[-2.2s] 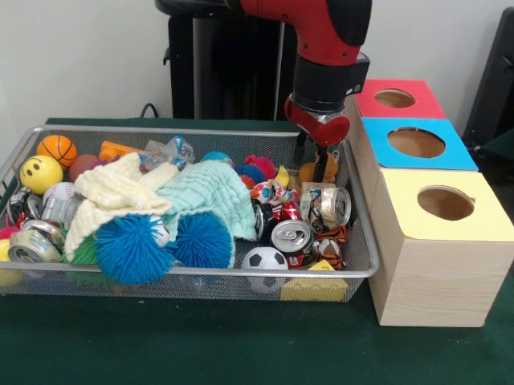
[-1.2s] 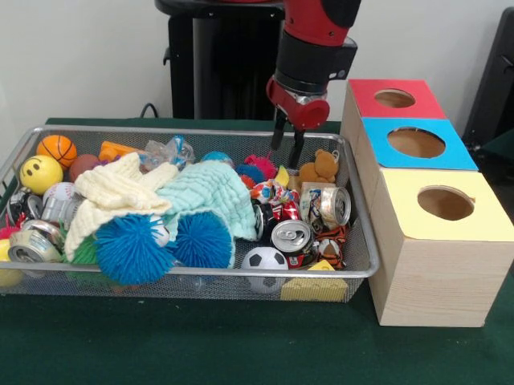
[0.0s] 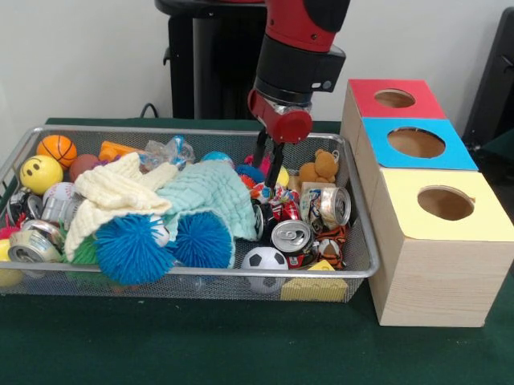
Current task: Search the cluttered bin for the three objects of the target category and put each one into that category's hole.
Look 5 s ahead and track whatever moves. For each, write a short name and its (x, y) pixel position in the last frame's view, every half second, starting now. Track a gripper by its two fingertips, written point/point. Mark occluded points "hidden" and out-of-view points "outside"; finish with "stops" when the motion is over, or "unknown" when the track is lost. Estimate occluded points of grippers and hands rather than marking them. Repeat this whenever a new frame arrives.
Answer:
small soccer ball: (264, 269) (264, 269) (264, 269) (264, 269) (264, 269) (264, 269) (264, 269) (264, 269) (264, 269) (260, 269) (252, 269)
gripper: (264, 181)/(252, 166) (265, 178)/(254, 163) (284, 161)/(272, 147) (290, 161)/(277, 147) (289, 170)/(277, 156) (292, 185)/(280, 170) (298, 190)/(285, 175) (284, 192)/(272, 177) (276, 191)/(265, 176) (286, 195)/(275, 180) (301, 225)/(289, 211)

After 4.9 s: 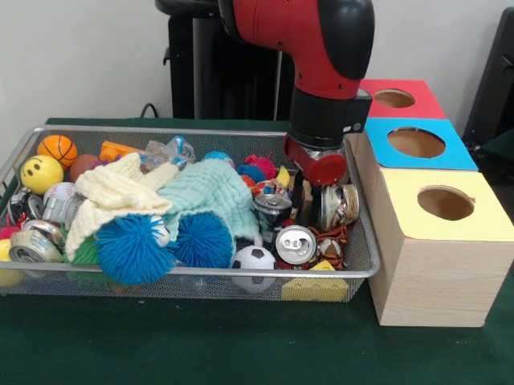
crushed gold can: (335, 206) (333, 211) (333, 209) (337, 193) (328, 212) stops
gripper: (305, 216)/(292, 203) (296, 230)/(285, 217) (296, 229)/(285, 215) (305, 206)/(293, 193) (305, 188)/(294, 174) (292, 189)/(282, 175) (288, 190)/(279, 176) (277, 190)/(268, 176) (259, 190)/(251, 175) (266, 195)/(258, 180) (274, 197)/(265, 182)

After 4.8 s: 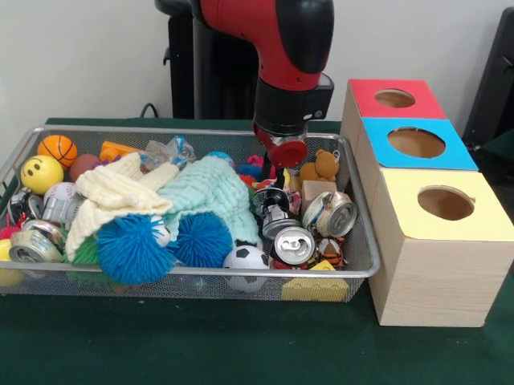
colorful crumpled wrapper: (277, 197) (282, 196) (284, 197) (285, 197) (289, 184) (292, 170) (298, 151) (309, 126) (311, 106) (318, 83) (348, 55)
gripper: (271, 196)/(262, 181) (272, 192)/(269, 187) (275, 191)/(275, 191) (277, 190)/(277, 190) (284, 174)/(284, 174) (283, 153)/(283, 153) (284, 137)/(284, 137) (297, 110)/(297, 110) (298, 89)/(298, 89) (301, 66)/(301, 66) (330, 39)/(330, 39)

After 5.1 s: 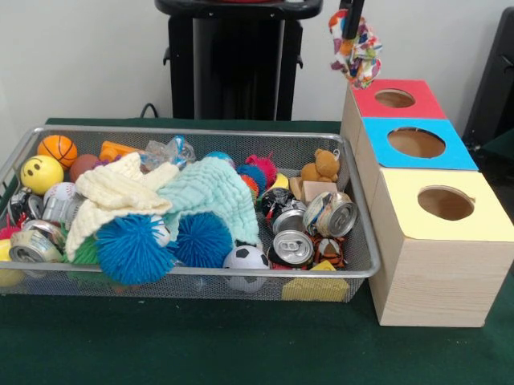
colorful crumpled wrapper: (355, 49) (373, 37) (383, 23) (386, 25) (401, 40) (412, 55) (409, 60) (423, 61) (439, 76) (443, 108) (436, 147)
gripper: (340, 30)/(340, 30) (357, 17)/(357, 17) outside (364, 2)/(364, 2) (379, 18)/(379, 18) (389, 33)/(389, 33) (383, 36)/(383, 36) (397, 35)/(397, 35) (418, 51)/(418, 51) (417, 88)/(417, 88) (412, 124)/(412, 124)

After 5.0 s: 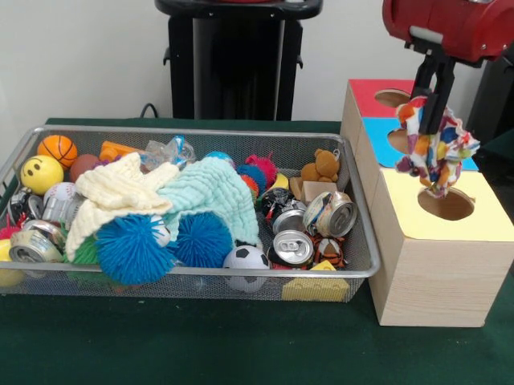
colorful crumpled wrapper: (436, 147) (425, 165) (428, 172) (461, 170) (442, 174) (390, 180) (407, 168) (438, 128) (431, 122) (426, 121) (437, 119)
gripper: (412, 123)/(412, 123) (401, 143)/(401, 143) (408, 149)/(408, 149) (441, 146)/(441, 146) (418, 150)/(418, 150) (361, 159)/(361, 159) (392, 141)/(392, 141) (422, 105)/(422, 105) (408, 101)/(408, 101) (403, 100)/(403, 100) (423, 98)/(423, 98)

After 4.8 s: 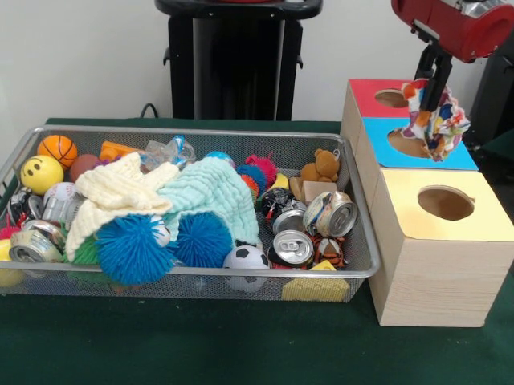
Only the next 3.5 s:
colorful crumpled wrapper: (434, 120) (444, 119) (437, 137) (429, 168) (440, 167) (475, 132) (509, 83) (512, 71)
gripper: (414, 99)/(414, 99) (425, 97)/(425, 97) (419, 111)/(419, 111) (409, 151)/(409, 151) (412, 163)/(412, 163) (452, 121)/(452, 121) outside outside

